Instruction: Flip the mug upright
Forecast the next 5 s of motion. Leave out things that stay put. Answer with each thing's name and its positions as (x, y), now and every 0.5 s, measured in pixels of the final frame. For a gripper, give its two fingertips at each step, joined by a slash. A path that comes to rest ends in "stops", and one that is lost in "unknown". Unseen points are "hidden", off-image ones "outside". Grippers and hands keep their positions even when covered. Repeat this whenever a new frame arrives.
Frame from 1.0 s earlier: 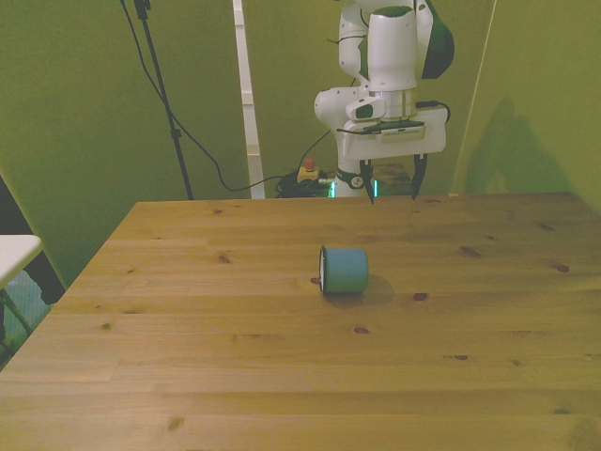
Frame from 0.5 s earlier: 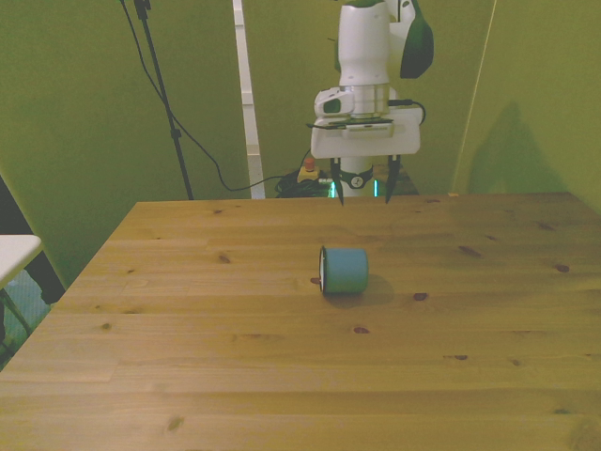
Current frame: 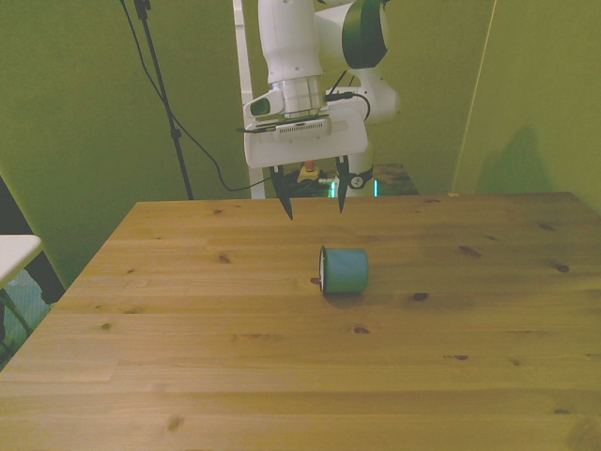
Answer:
blue enamel mug: (344, 271) (344, 271) (344, 271) (344, 271) (354, 271) (363, 270) (362, 267) (352, 264) (340, 261) (334, 262) (328, 262)
gripper: (293, 216)/(337, 210) (304, 252)/(345, 236) (325, 270)/(360, 245) (348, 271)/(377, 239) (364, 272)/(391, 238) (373, 267)/(391, 244) (379, 261)/(386, 252) (376, 250)/(376, 250) (361, 251)/(361, 251) (346, 255)/(346, 255) (347, 255)/(347, 255)

